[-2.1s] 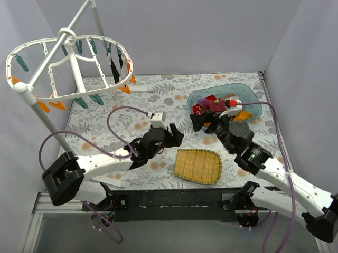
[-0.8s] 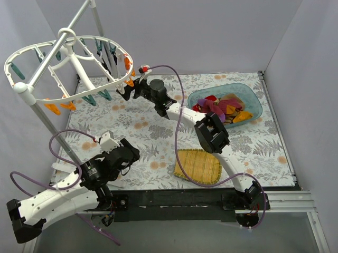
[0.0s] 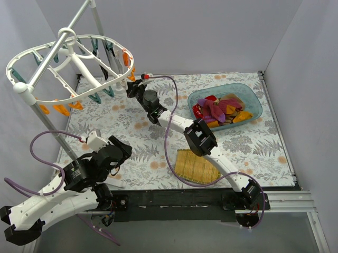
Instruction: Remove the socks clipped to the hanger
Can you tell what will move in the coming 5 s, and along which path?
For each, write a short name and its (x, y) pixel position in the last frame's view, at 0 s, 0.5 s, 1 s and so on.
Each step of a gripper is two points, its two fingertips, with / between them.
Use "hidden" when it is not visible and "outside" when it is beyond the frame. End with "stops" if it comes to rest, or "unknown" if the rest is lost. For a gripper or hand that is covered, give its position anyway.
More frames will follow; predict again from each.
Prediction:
white striped sock: (120, 71) (120, 74) (126, 67) (129, 76) (134, 87) (135, 97) (136, 106) (136, 111) (135, 113) stops
black striped sock: (102, 65) (103, 69) (109, 61) (116, 68) (127, 70) (134, 75) (137, 82) (138, 86) stops
white round clip hanger: (70, 69) (69, 71) (71, 66) (70, 68) (72, 66) (73, 64) stops
robot's left gripper: (121, 154)/(130, 147) (121, 154)/(130, 146) (120, 152)/(129, 145) (118, 149)/(127, 142) (118, 146)/(126, 139) (122, 141)/(130, 135) (124, 139)/(132, 133) (128, 136)/(136, 129) (130, 127)/(138, 121) (131, 125)/(139, 119) (137, 121)/(142, 118)
robot's right gripper: (124, 82)/(124, 82) (130, 88)/(130, 88) (135, 82)/(135, 82) (138, 92)/(138, 92) (139, 100)/(139, 100) (145, 107)/(145, 107) (143, 122)/(143, 122) (140, 132)/(140, 132) (139, 135)/(139, 135) (137, 136)/(137, 136) (137, 137)/(137, 137)

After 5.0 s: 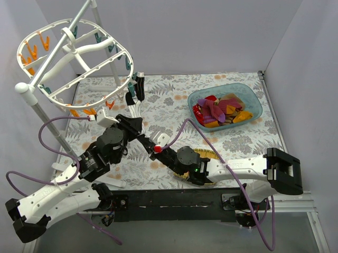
white striped sock: (135, 115) (134, 120) (131, 126) (126, 130) (123, 133) (122, 134) (121, 134) (121, 141) (121, 146) (123, 146) (125, 145)
black striped sock: (139, 87) (137, 91) (136, 96) (133, 99) (131, 102) hidden (126, 108) stops
robot's left gripper: (137, 120)/(140, 118) (134, 119)/(135, 119) (135, 127)/(135, 127) (129, 133)/(129, 132) (125, 134)/(126, 134) (124, 135)/(125, 134) (122, 136)/(122, 135) (122, 136)/(122, 136) (122, 137)/(123, 136) (124, 136)/(124, 136) (127, 135)/(127, 134)
robot's right gripper: (137, 137)/(137, 137) (141, 134)/(146, 126) (142, 114)/(146, 104) (130, 110)/(131, 99) (119, 109)/(119, 98) (111, 108)/(112, 98) (111, 104)/(112, 98) (110, 104)/(110, 103) (106, 111)/(108, 105) (104, 116)/(108, 103) (109, 118)/(113, 104)

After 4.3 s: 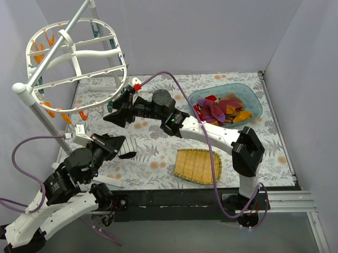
white striped sock: (122, 146) (124, 145) (126, 144) (129, 144) (141, 144) (146, 141) (176, 119) (227, 94) hidden hidden hidden
black striped sock: (126, 108) (126, 107) (127, 106) (130, 106) (131, 102) (133, 100) (133, 99) (134, 97) (135, 96) (135, 94) (135, 93)
robot's left gripper: (123, 137)/(124, 136) (126, 135)/(126, 135) (128, 135)/(128, 134) (130, 135)/(131, 134) (144, 137)/(144, 137) (147, 137)/(152, 139) (139, 135)/(150, 136) (140, 136)/(151, 137) (140, 137)/(150, 138) (137, 138)/(148, 138) (132, 139)/(144, 137)
robot's right gripper: (104, 117)/(107, 106) (107, 117)/(112, 103) (113, 121)/(118, 107) (136, 137)/(140, 121) (148, 151)/(150, 135) (150, 142)/(150, 142) (174, 122)/(174, 122) (231, 92)/(231, 92) (238, 108)/(244, 111) (235, 104)/(245, 110) (214, 100)/(224, 102)

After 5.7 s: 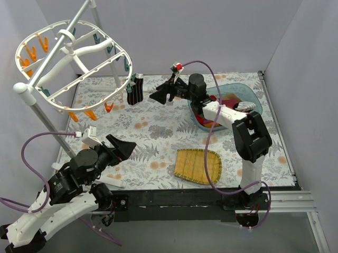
black striped sock: (135, 91) (130, 91) (139, 89) (141, 94) (137, 104) (135, 109) (133, 112) (132, 111) (130, 112) (130, 113) (131, 116)
robot's left gripper: (123, 148)/(135, 143) (123, 147)/(136, 142) (123, 147)/(136, 142) (123, 146)/(135, 141) (125, 142)/(136, 138) (127, 140)/(139, 137) (130, 137)/(143, 134) (131, 134)/(145, 132) (135, 132)/(140, 131) (136, 131)/(137, 131) (138, 134)/(139, 134)
robot's right gripper: (150, 95)/(156, 88) (135, 94)/(139, 87) (134, 97)/(136, 93) (143, 97)/(143, 97) (132, 116)/(132, 116) (132, 119)/(132, 119) (129, 125)/(129, 125) (126, 125)/(126, 125) (125, 125)/(125, 125) (124, 125)/(124, 124) (128, 127)/(133, 120)

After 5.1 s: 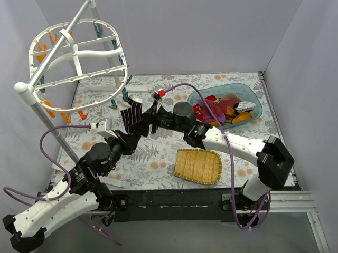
black striped sock: (131, 116) (131, 118) (131, 119) (131, 119) (131, 119) (131, 123) (132, 130) (132, 138) (134, 138) (138, 137) (143, 134)
robot's left gripper: (138, 135)/(139, 134) (138, 137)/(139, 137) (137, 138)/(138, 137) (137, 139)/(138, 139) (137, 139)/(138, 139) (137, 139)/(138, 139) (137, 139)/(138, 139) (137, 139)/(138, 139) (139, 138)/(140, 138) (144, 138)/(145, 138) (148, 138)/(150, 138)
robot's right gripper: (129, 127)/(135, 119) (133, 115)/(138, 103) (128, 107)/(131, 94) (122, 102)/(122, 89) (121, 100)/(121, 88) (120, 96)/(119, 87) (119, 92)/(119, 92) (121, 101)/(120, 88) (139, 118)/(141, 102) (150, 140)/(153, 125) (145, 137)/(145, 137)

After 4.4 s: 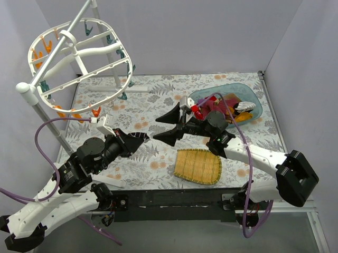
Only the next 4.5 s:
black striped sock: (137, 138) (142, 134) (171, 125) (203, 116) (224, 110) (224, 111) stops
white round clip hanger: (80, 65) (79, 66) (77, 67) (76, 67) stops
robot's left gripper: (142, 139)/(143, 139) (148, 138)/(149, 138) (144, 137)/(156, 137) (149, 138)/(160, 139) (152, 139)/(162, 141) (153, 139)/(164, 141) (153, 139)/(165, 140) (153, 139)/(164, 140) (154, 139)/(165, 140) (156, 142)/(169, 143)
robot's right gripper: (153, 136)/(155, 120) (145, 139)/(145, 138) (161, 125)/(161, 125) (219, 100)/(219, 100) (225, 108)/(225, 108) (224, 106)/(231, 108) (228, 110)/(237, 113) (233, 116)/(242, 118) (233, 121)/(248, 124) (201, 136)/(216, 135)

